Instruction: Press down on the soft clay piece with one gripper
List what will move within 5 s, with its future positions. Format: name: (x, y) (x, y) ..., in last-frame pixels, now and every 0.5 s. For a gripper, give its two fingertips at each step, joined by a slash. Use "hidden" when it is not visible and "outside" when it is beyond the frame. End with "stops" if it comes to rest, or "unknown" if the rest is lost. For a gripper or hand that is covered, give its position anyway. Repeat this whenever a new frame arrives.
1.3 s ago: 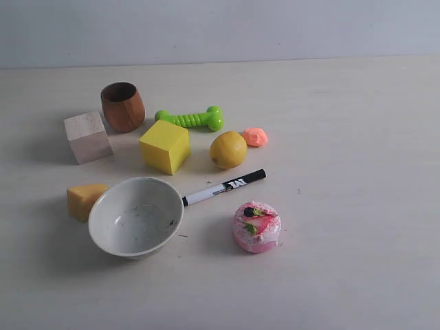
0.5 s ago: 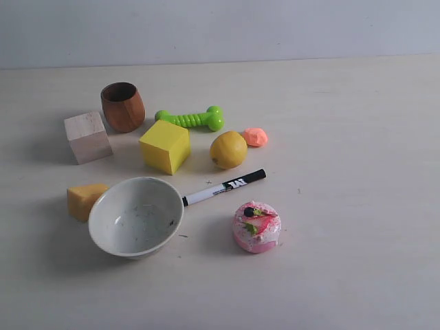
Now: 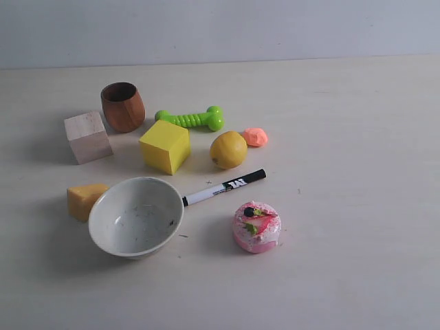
robot's right gripper: outside outside outside outside outside outside (322, 23)/(322, 23) (282, 65)/(282, 65) (277, 93)/(277, 93) (259, 111)/(259, 111) (257, 124)/(257, 124)

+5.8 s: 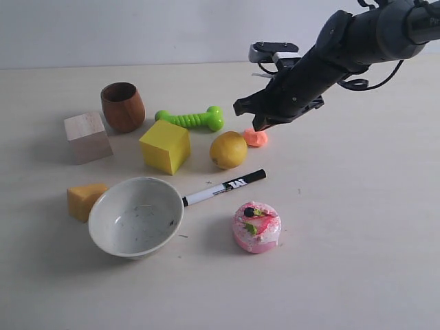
robot's right gripper: (255, 126)/(255, 126) (255, 125)/(255, 125) (255, 125)/(255, 125) (255, 131)/(255, 131) (252, 137)/(253, 137) (255, 138)/(255, 138) (255, 140)/(256, 140) (255, 143)/(255, 143) (255, 143)/(255, 143) (254, 139)/(254, 139) (257, 136)/(257, 136)

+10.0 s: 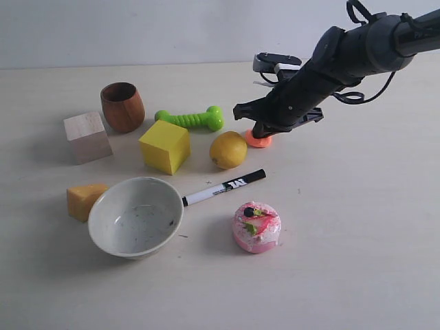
robot's right gripper: (254, 135)/(257, 135) (254, 133)/(256, 133) (253, 134)/(257, 134) (252, 137)/(258, 137) (251, 137)/(258, 137) (251, 135)/(258, 136) (251, 125)/(258, 125) (253, 134)/(257, 134) (253, 134)/(257, 134) (247, 135)/(261, 136) (246, 135)/(262, 136)

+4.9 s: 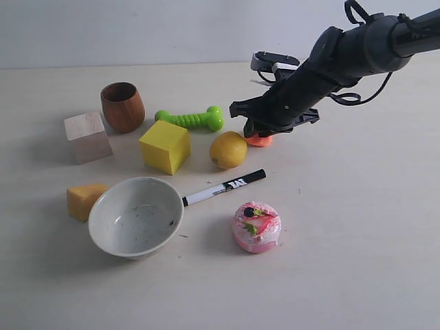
robot's right gripper: (246, 135)/(262, 136) (253, 136)/(257, 136) (253, 135)/(257, 135) (253, 134)/(256, 134) (253, 136)/(257, 136) (254, 136)/(258, 136) (253, 136)/(260, 136) (247, 134)/(265, 134) (252, 130)/(263, 130) (257, 132)/(258, 132) (258, 129)/(258, 129)

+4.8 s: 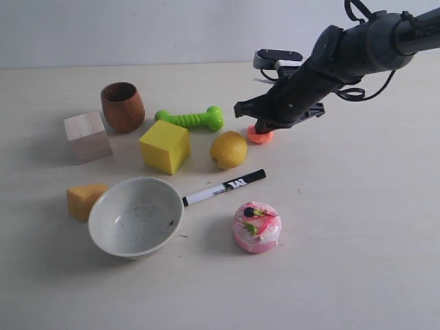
orange-pink soft clay piece: (260, 134) (261, 125) (260, 129) (260, 133) (260, 137) (260, 137) (260, 137) (260, 132) (259, 128) (260, 129) (262, 131)
robot's right gripper: (258, 130)/(258, 130) (255, 121)/(260, 121) (249, 121)/(266, 121) (257, 123)/(257, 123) (258, 137)/(258, 137) (257, 136)/(258, 136) (248, 135)/(264, 135) (253, 130)/(261, 130) (257, 122)/(257, 122) (259, 129)/(260, 128) (260, 129)/(261, 129)

